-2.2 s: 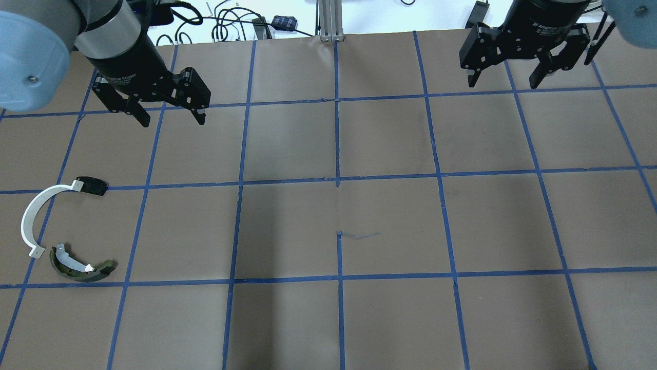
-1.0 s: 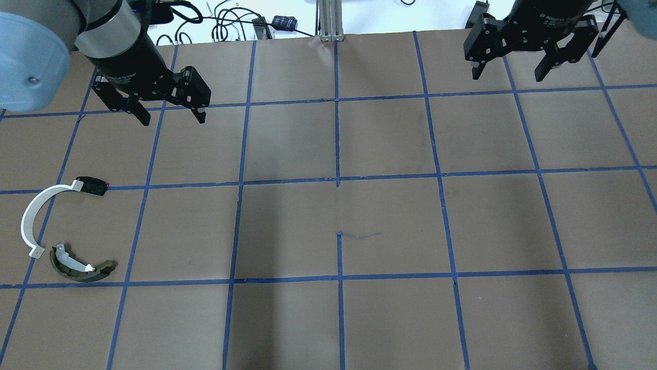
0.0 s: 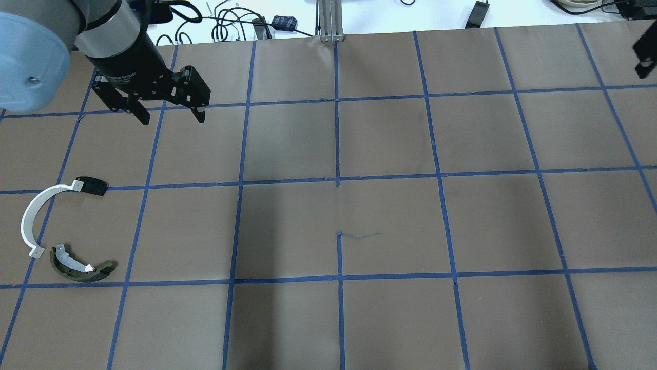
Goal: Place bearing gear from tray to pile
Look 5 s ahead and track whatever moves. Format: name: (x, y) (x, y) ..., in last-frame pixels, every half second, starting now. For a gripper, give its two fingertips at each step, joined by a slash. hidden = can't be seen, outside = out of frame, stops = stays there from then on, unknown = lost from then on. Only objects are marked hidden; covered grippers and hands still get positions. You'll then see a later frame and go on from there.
robot's left gripper: (151, 121)/(201, 119) (151, 121)/(202, 119) (151, 121)/(202, 119) (151, 118)/(202, 116) (149, 125)/(200, 123) (153, 128)/(204, 127) (149, 125)/(200, 124) (150, 136)/(202, 135) stops
robot's right gripper: (640, 71)/outside outside outside outside outside outside outside outside outside outside (521, 152)/(535, 150)

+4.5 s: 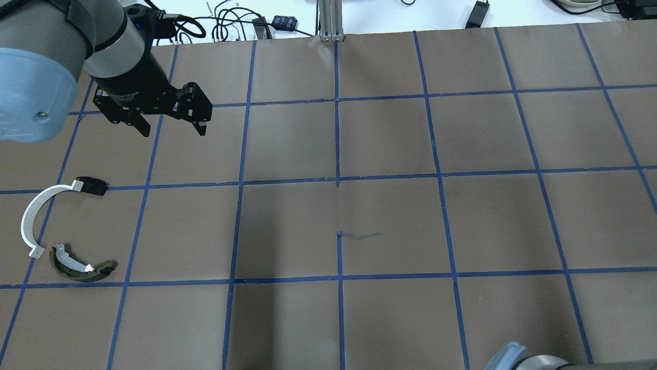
robot's left gripper: (151, 133)/(202, 132) (152, 134)/(203, 132) (152, 136)/(203, 135) (151, 134)/(201, 132) (173, 123)/(219, 119) (208, 114)/(251, 111) (241, 109)/(281, 101) (275, 139)/(308, 123) (290, 150)/(318, 131) (293, 167)/(321, 149) (303, 171)/(319, 160)
robot's right gripper: outside (509, 152)/(523, 150) (385, 155)/(397, 155) (340, 174)/(354, 177) (374, 141)/(410, 146) (498, 119)/(535, 115) (609, 126)/(648, 119) outside outside outside outside

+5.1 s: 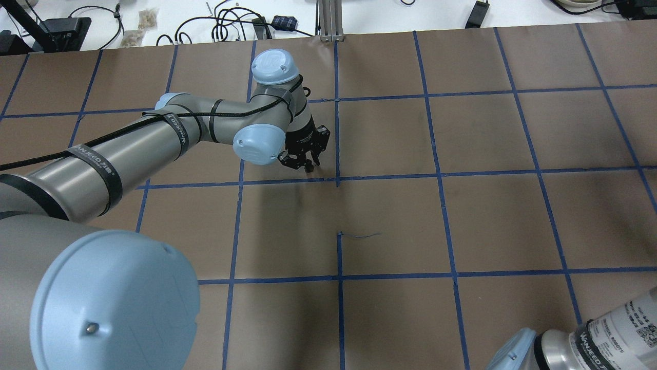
small black bearing gear: (309, 163) (309, 159) (305, 153) (268, 147) (166, 163) (123, 183) (81, 228) (93, 225) stops
robot's left gripper: (305, 170)/(317, 162) (307, 161)/(311, 158) (297, 153)/(301, 150) (234, 150)/(239, 149) (155, 167)/(160, 166) (97, 205)/(103, 204) (77, 233)/(82, 231) (71, 235)/(92, 229) (63, 209)/(102, 200) (53, 160)/(96, 149) (96, 133)/(140, 124)
robot's right gripper: outside outside outside outside outside outside outside outside outside (596, 99)/(604, 97) (495, 101)/(504, 100)

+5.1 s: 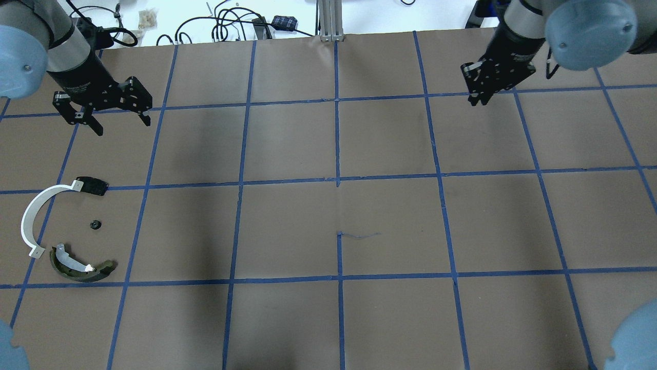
robot's left gripper: (102, 132)/(146, 123) (116, 136)/(158, 127) (117, 137)/(160, 128) (117, 137)/(159, 128) (138, 128)/(178, 118) (206, 122)/(244, 117) (258, 134)/(295, 132) (290, 143)/(326, 143) (298, 160)/(333, 162) (302, 169)/(329, 170) (305, 171)/(329, 172)
robot's right gripper: (475, 103)/(483, 102) (373, 125)/(380, 125) (322, 152)/(330, 152) (316, 151)/(335, 151) (347, 112)/(388, 114) (433, 108)/(488, 108) (454, 104)/(513, 105) (453, 91)/(511, 91) stops

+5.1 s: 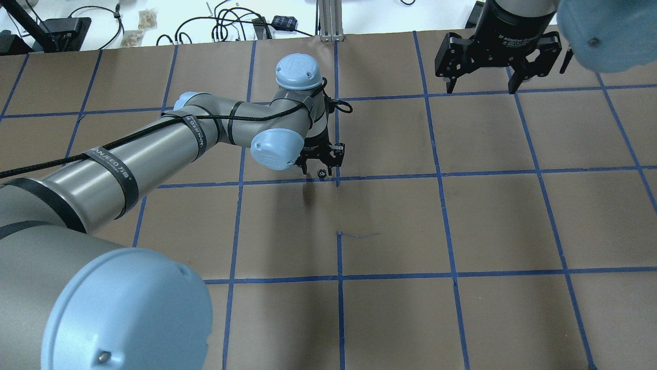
small black bearing gear: (321, 174) (321, 174) (316, 170) (237, 121) (118, 142) (83, 188) (81, 213) (82, 216) (83, 219) stops
robot's left gripper: (305, 171)/(329, 172) (313, 175)/(322, 175) (311, 165)/(320, 165) (237, 123)/(247, 123) (109, 147)/(118, 146) (73, 192)/(81, 191) (78, 217)/(86, 216) (77, 221)/(85, 220) (77, 220)/(85, 219) (70, 219)/(93, 216) (55, 198)/(90, 195)

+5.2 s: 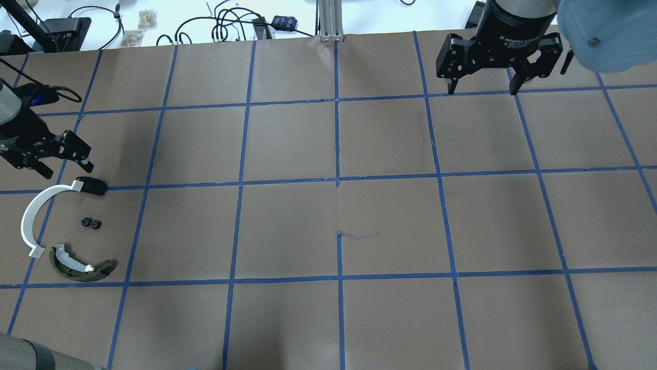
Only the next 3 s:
robot's left gripper: (52, 174)/(90, 169) (68, 107)/(120, 99) (128, 102)/(181, 95) (159, 117)/(211, 114) (154, 121)/(205, 117) (146, 127)/(197, 123) (146, 129)/(197, 124)

